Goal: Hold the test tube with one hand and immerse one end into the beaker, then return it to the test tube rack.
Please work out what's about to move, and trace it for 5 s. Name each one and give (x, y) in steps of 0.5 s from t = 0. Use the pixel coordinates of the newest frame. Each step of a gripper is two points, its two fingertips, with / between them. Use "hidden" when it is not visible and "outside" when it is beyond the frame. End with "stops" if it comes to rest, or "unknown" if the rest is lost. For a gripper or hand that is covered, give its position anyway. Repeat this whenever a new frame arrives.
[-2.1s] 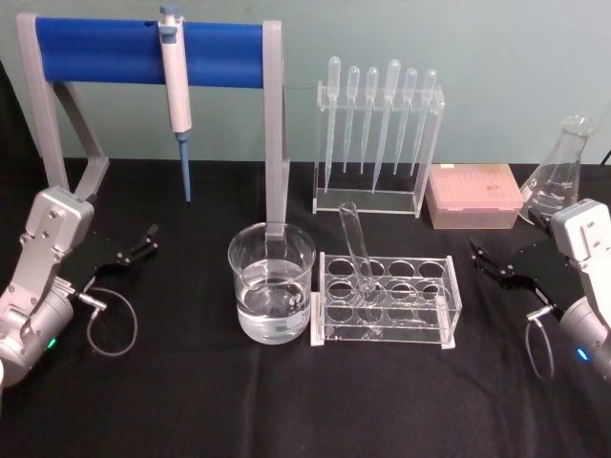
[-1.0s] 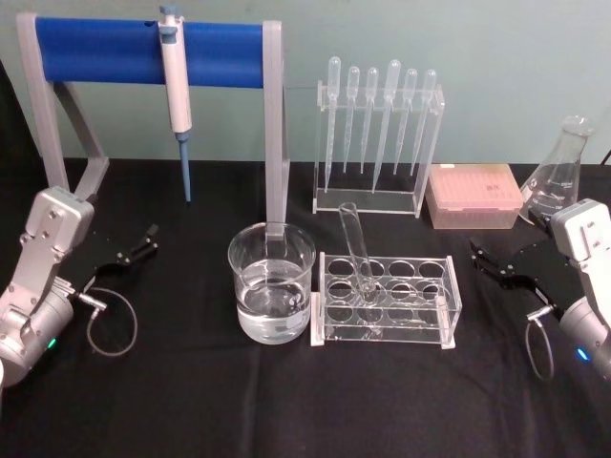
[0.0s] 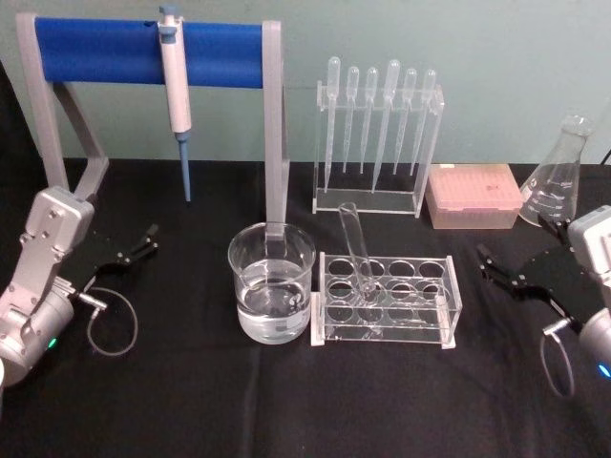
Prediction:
glass test tube: (361, 269) (361, 269) (361, 269) (361, 269) (362, 269) (374, 242) (388, 205) stops
robot's right gripper: (483, 254)/(539, 222) (408, 287)/(454, 240) (335, 274)/(375, 226) (326, 262)/(360, 222) (334, 255)/(349, 237) (349, 230)/(360, 220) (370, 180)/(382, 170) stops

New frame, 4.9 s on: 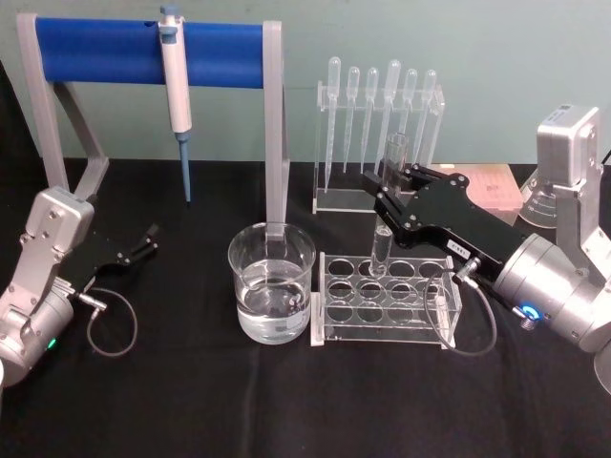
glass test tube: (387, 205) (387, 205) (387, 205) (387, 205) (387, 205) (381, 200) (368, 188) (354, 177) (321, 199) (287, 221) (276, 242)
robot's right gripper: (369, 183)/(380, 174) (369, 183)/(380, 174) (369, 183)/(380, 174) (369, 183)/(380, 174) (369, 183)/(380, 174) (369, 183)/(380, 174) (369, 183)/(380, 174) (339, 158)/(351, 147) (269, 140)/(281, 130) (255, 192)/(265, 182) (257, 223)/(267, 213)

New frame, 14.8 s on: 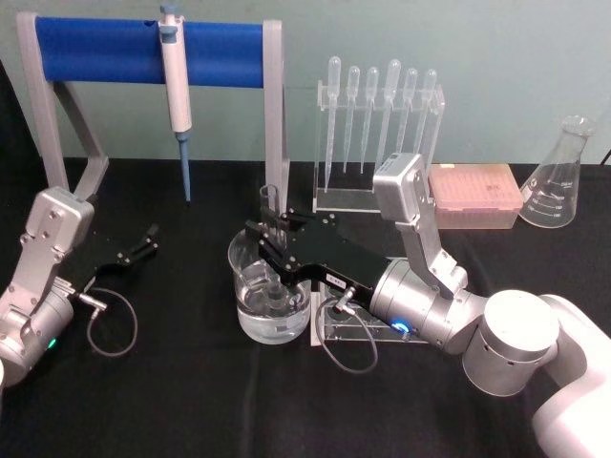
glass test tube: (273, 249) (273, 249) (273, 249) (273, 249) (273, 249) (274, 232) (275, 205) (276, 177) (329, 165) (375, 192) (381, 227)
robot's right gripper: (252, 231)/(262, 221) (252, 231)/(262, 221) (252, 231)/(262, 221) (252, 231)/(262, 221) (252, 231)/(262, 221) (252, 231)/(262, 221) (252, 231)/(262, 221) (246, 187)/(256, 176) (305, 113)/(318, 101) (366, 186)/(379, 176) (362, 203)/(373, 193)

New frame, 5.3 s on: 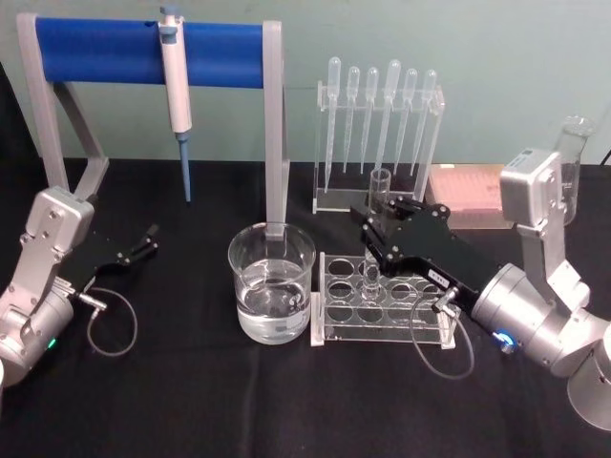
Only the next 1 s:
glass test tube: (375, 236) (372, 258) (367, 265)
robot's right gripper: (356, 214)/(367, 204) (353, 237)/(365, 228) (348, 254)/(370, 234)

